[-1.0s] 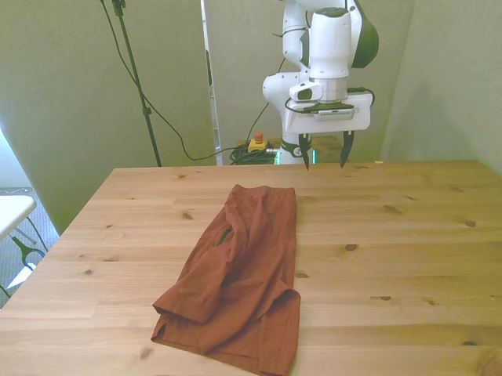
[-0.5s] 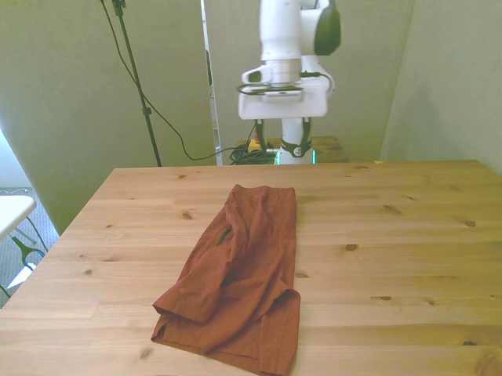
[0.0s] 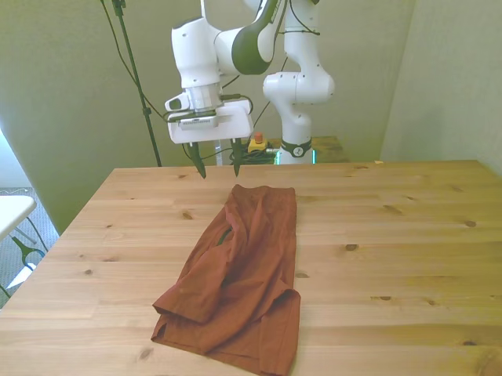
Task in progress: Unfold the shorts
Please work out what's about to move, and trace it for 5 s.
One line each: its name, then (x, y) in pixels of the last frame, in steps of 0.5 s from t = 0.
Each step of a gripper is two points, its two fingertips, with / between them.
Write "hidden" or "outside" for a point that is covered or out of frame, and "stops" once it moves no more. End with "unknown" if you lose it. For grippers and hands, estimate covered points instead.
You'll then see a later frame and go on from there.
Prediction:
rust-brown shorts: (242, 284) (242, 284) (242, 283) (243, 281) (243, 278) (248, 273) (263, 272) stops
gripper: (207, 176)/(236, 174) (235, 196)/(262, 186) (241, 194)/(264, 183) (243, 189)/(255, 183) (250, 177)/(251, 177) (312, 154)/(312, 154) (351, 172)/(355, 168) (347, 175)/(368, 166) (220, 214)/(256, 213) (226, 243)/(255, 251) (216, 248)/(241, 258)

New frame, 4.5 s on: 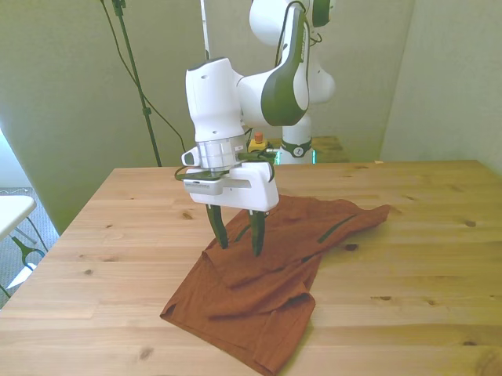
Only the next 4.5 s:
rust-brown shorts: (266, 273) (266, 273) (266, 273) (270, 274) (277, 275) (284, 276) (303, 281) (317, 286) stops
gripper: (226, 243)/(255, 251) (216, 248)/(241, 258) (220, 252)/(236, 259) (229, 255)/(234, 256) (240, 253)/(240, 253) (367, 221)/(367, 221) (423, 254)/(423, 254) (466, 254)/(469, 253) (398, 236)/(421, 233) (395, 167)/(432, 158)

